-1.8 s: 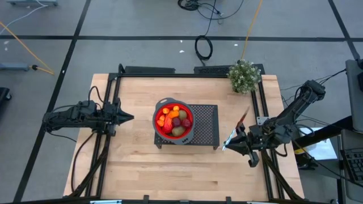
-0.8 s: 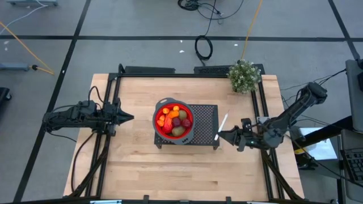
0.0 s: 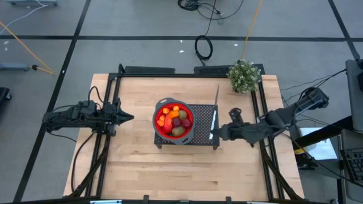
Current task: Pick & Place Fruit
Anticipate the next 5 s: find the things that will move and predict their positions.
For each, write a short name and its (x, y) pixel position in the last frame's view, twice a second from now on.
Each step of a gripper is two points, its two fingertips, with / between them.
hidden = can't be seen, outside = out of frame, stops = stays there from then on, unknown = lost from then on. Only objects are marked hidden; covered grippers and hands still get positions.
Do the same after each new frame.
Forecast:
table knife with blue handle: (215, 112) (211, 122) (208, 122) (207, 122) (207, 123) (207, 124) stops
robot's right gripper: (211, 130)/(212, 130) (208, 139)/(209, 140) (206, 137)/(207, 137) (204, 138)/(205, 138) stops

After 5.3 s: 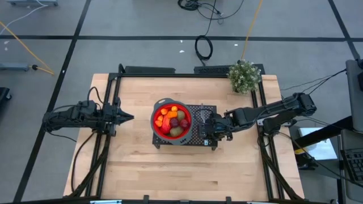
robot's right gripper: (204, 138)/(206, 139) (205, 140)/(207, 141) (205, 140)/(207, 141) (203, 140)/(208, 141) (205, 145)/(210, 146) (208, 136)/(212, 135) (218, 133)/(219, 128) (228, 130)/(227, 124) (228, 133)/(227, 127) (239, 132)/(237, 126) (234, 134)/(232, 129)

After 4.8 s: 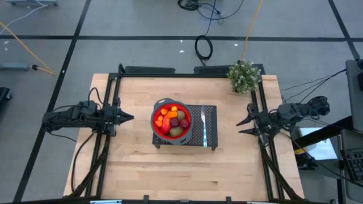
robot's left gripper: (134, 117)/(134, 118) (134, 117)/(134, 117) (134, 116)/(134, 117) (134, 116)/(134, 117) (135, 117)/(135, 118) (142, 122)/(142, 122) stops
robot's right gripper: (239, 131)/(237, 126) (230, 134)/(228, 128) (233, 125)/(232, 120) (232, 126)/(231, 121) (229, 127)/(228, 122) stops

